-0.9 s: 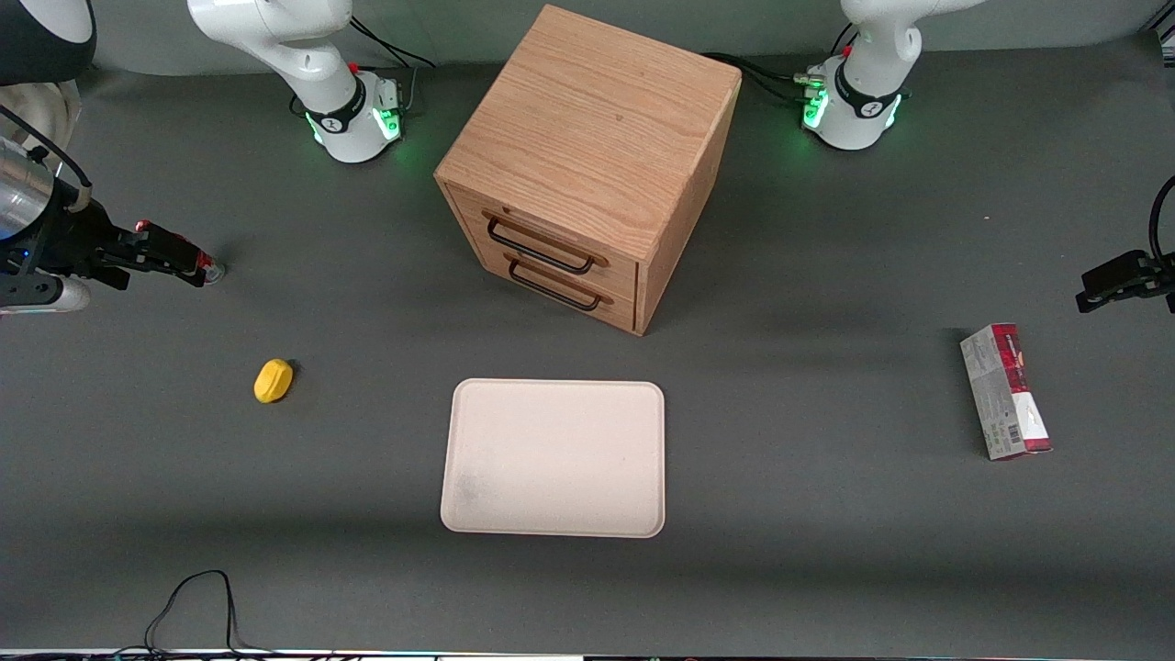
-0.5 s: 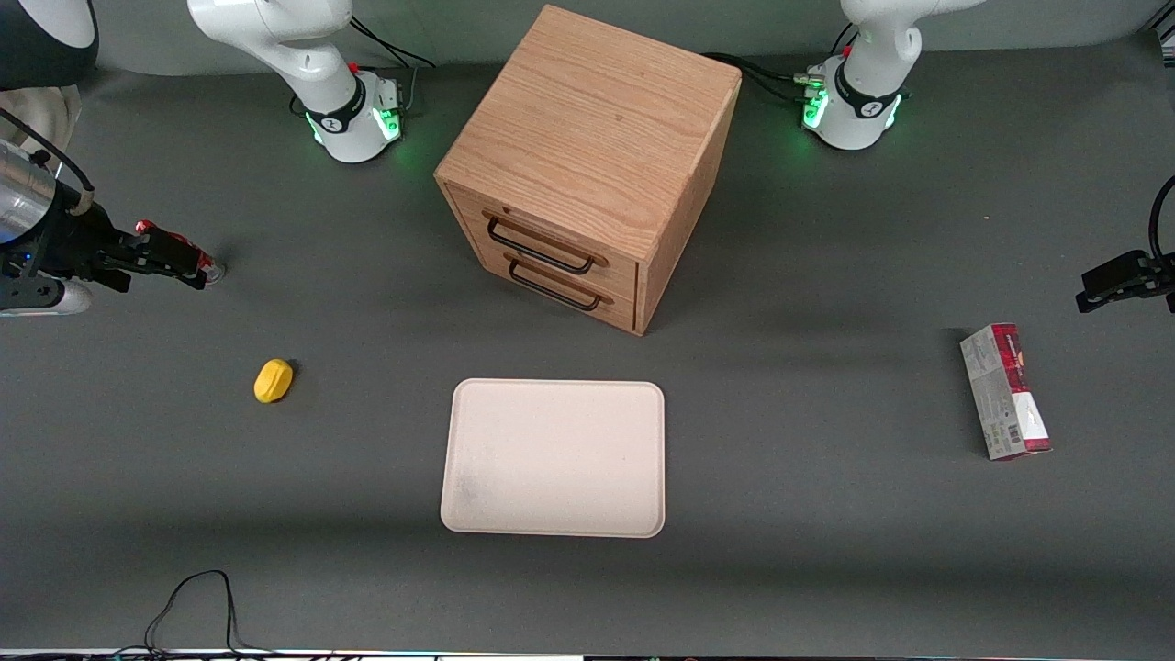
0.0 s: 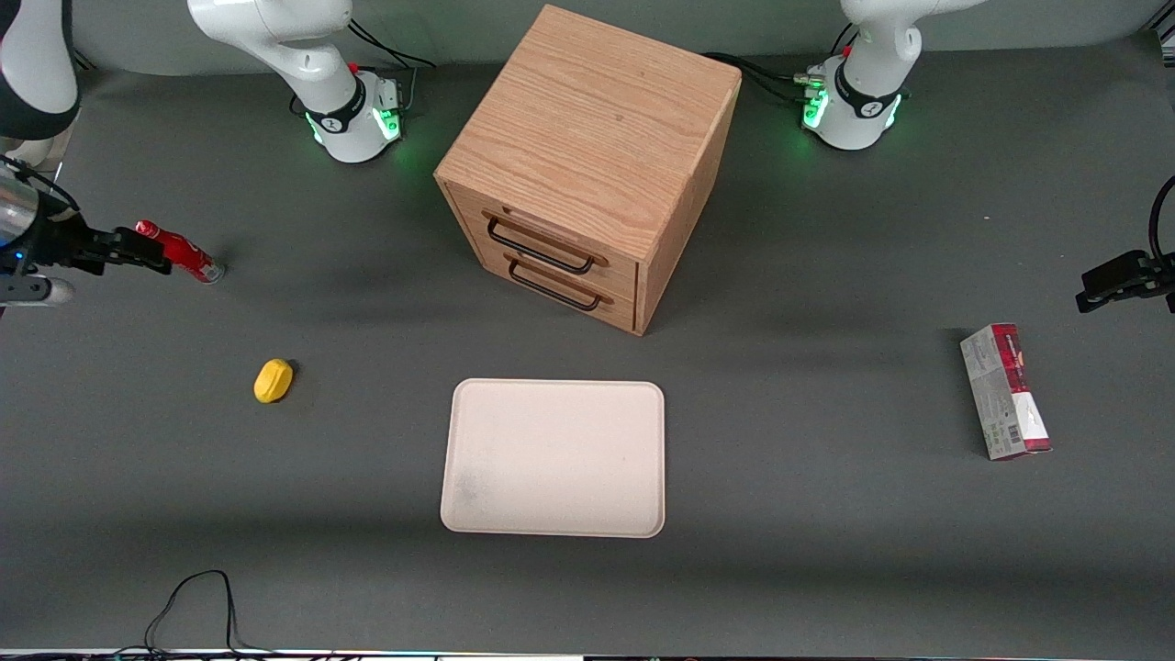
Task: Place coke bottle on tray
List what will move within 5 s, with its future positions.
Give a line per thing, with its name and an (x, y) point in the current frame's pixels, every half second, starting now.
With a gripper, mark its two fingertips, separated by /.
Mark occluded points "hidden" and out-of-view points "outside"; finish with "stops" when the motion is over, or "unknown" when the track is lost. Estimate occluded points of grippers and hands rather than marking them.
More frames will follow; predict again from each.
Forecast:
red coke bottle: (182, 252) (182, 252) (182, 252) (182, 252) (176, 254) (153, 264) (129, 273) (118, 302) (178, 346) (309, 395) (423, 452)
gripper: (107, 269)/(169, 269) (82, 249)/(133, 246) (114, 243)/(159, 239) (126, 240)/(171, 236) (142, 238)/(163, 236) (146, 238)/(161, 237) (106, 250)/(124, 249) (59, 283)/(82, 282) (117, 330)/(144, 328) (271, 366)/(296, 363) (409, 442)/(431, 440)

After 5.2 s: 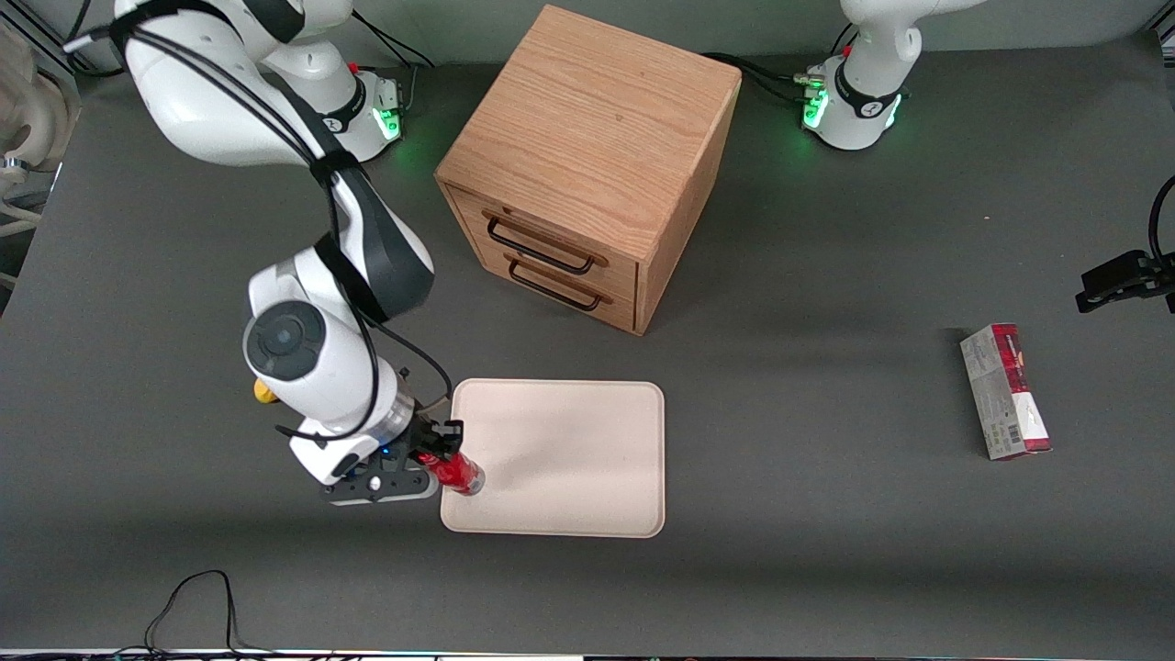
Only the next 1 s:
gripper: (425, 458)/(446, 456) (443, 474)/(463, 472) (424, 485)/(480, 479)

